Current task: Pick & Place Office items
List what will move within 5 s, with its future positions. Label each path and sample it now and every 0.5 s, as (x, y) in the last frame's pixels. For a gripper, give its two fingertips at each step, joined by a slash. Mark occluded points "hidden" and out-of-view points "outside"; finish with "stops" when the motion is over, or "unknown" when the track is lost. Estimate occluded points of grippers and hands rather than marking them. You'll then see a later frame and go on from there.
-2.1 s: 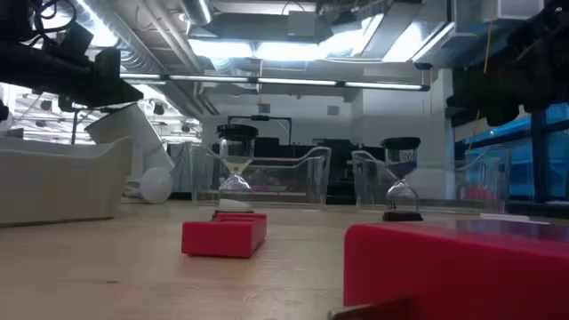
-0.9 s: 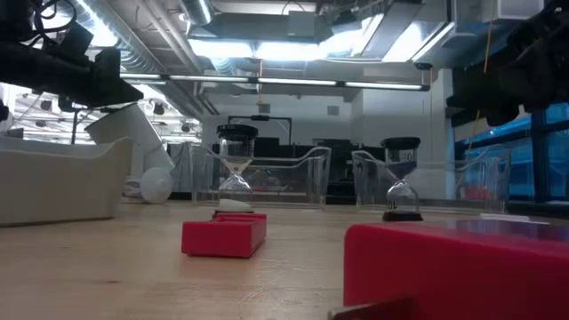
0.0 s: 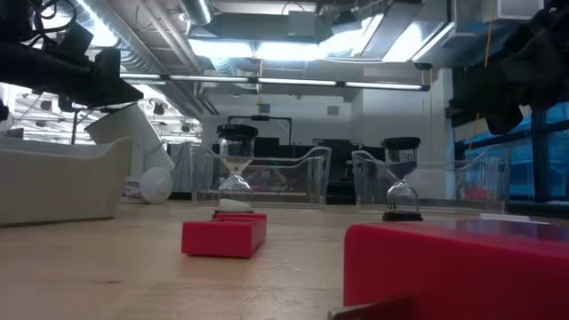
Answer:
black hourglass with purple sand: (402, 180) (402, 180) (402, 180) (402, 180) (402, 180) (402, 180) (402, 180) (402, 180) (393, 156) (383, 126) (385, 137)
robot's right gripper: (471, 75)/(452, 100) (466, 46)/(449, 78) (459, 41)/(446, 74) (422, 46)/(418, 66) (411, 85)/(399, 109) (414, 143)/(393, 146) (403, 163)/(388, 163) (399, 157)/(389, 162) (393, 151)/(387, 158) (370, 98)/(371, 104) (387, 95)/(397, 97)

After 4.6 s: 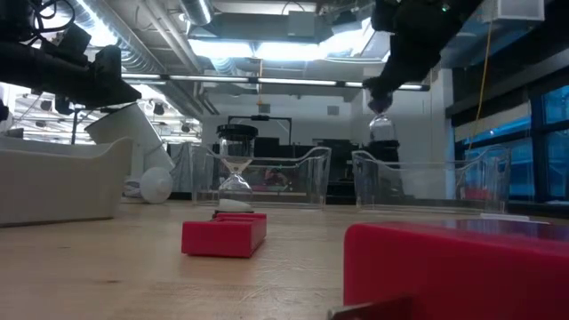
black hourglass with purple sand: (380, 120) (386, 141) (391, 162) (396, 183) stops
robot's right gripper: (374, 95)/(376, 99) (385, 108)/(395, 109) (384, 146)/(395, 150) (387, 169)/(399, 171) (381, 168)/(396, 171) (385, 131)/(403, 138) (469, 102)/(476, 124) (548, 102)/(560, 126) outside outside outside

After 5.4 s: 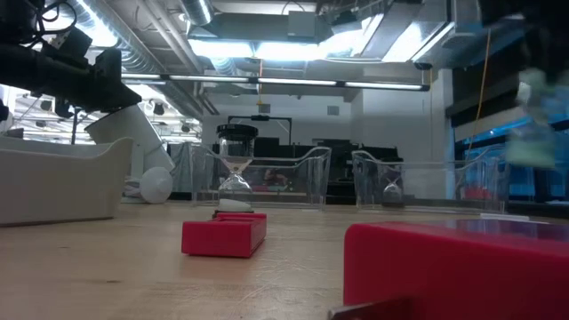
mint green hourglass: (539, 117) (508, 140) (478, 162) (460, 176) (462, 180) (464, 183) stops
robot's left gripper: (137, 102)/(142, 100) (137, 102)/(142, 100) (137, 102)/(142, 100) (137, 102)/(142, 100) (137, 102)/(142, 100) (137, 102)/(142, 100) (137, 102)/(142, 100) (154, 84)/(156, 80) stops
robot's right gripper: (548, 76)/(543, 87) (451, 75)/(458, 76) (464, 138)/(470, 134) (463, 164)/(468, 159) (458, 165)/(465, 159) (466, 153)/(474, 146) (472, 102)/(489, 112) (501, 57)/(490, 87) outside outside outside

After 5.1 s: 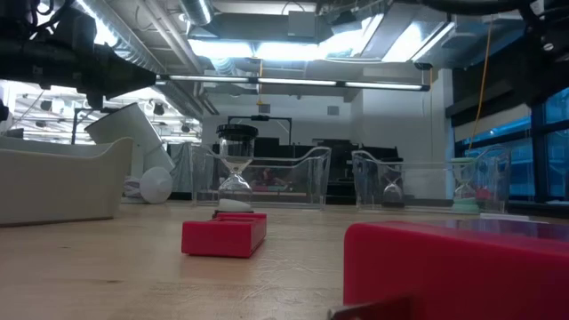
red tape dispenser: hidden hidden hidden hidden hidden (372, 17) (302, 6) (278, 3) (276, 3) stops
robot's left gripper: (156, 82)/(157, 78) (156, 82)/(157, 78) (156, 82)/(157, 78) (156, 82)/(157, 78) (155, 44)/(152, 35) (155, 10)/outside (217, 33)/(224, 33) (270, 8)/(286, 14) (273, 2)/(287, 4) stops
robot's right gripper: outside outside outside outside outside/(560, 140) (337, 7)/(351, 18) outside/(282, 7) outside/(278, 11) outside/(275, 9) outside/(276, 13) outside/(275, 19)

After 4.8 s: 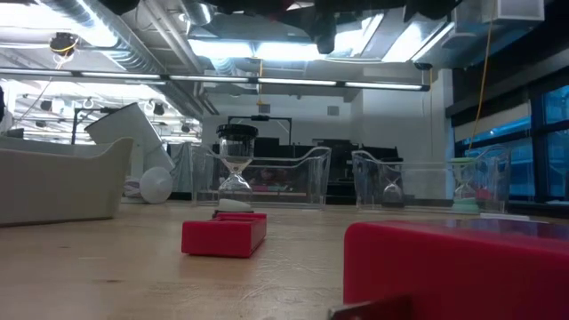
red tape dispenser: (275, 3) (269, 4) (265, 107) (260, 153) (271, 165) (285, 165) (294, 177) (294, 194) stops
robot's left gripper: (273, 4)/(282, 5) (269, 14)/(278, 16) (263, 116)/(270, 115) (256, 164)/(262, 162) (268, 172)/(275, 170) (287, 174)/(293, 173) (291, 182)/(298, 181) (284, 150)/(294, 147) (290, 87)/(296, 78) (294, 46)/(296, 28) (289, 33)/(293, 14)
robot's right gripper: outside/(272, 14) (313, 13)/(327, 52) (359, 43)/(374, 72) (359, 44)/(373, 72) (358, 47)/(374, 72) (358, 51)/(375, 72) (358, 51)/(374, 72) (361, 50)/(375, 74) (463, 33)/(425, 70) (547, 116)/(452, 128) outside/(458, 212)

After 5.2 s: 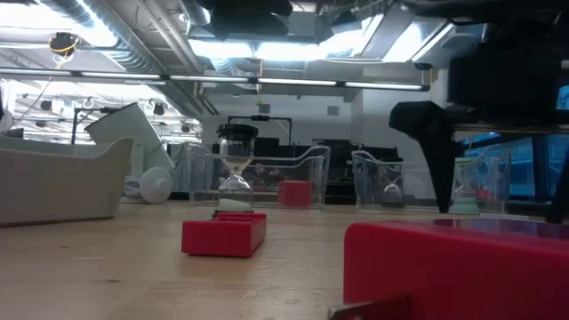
flat white eraser: (513, 220) (513, 220) (513, 220) (504, 208) (493, 193) (482, 178) hidden hidden hidden (334, 45) (331, 51)
robot's left gripper: (288, 33)/(292, 14) (287, 34)/(292, 16) (287, 34)/(292, 16) (288, 34)/(292, 16) (288, 34)/(292, 17) (288, 33)/(292, 18) (290, 24)/(291, 15) outside outside (308, 50)/(322, 31) (315, 60)/(327, 41)
robot's right gripper: (550, 235)/(446, 209) outside/(490, 221) (567, 234)/(478, 220) (561, 239)/(469, 224) (558, 249)/(489, 237) (491, 181)/(454, 177) outside outside (327, 5)/(330, 2) (323, 61)/(325, 49) (314, 51)/(317, 41)

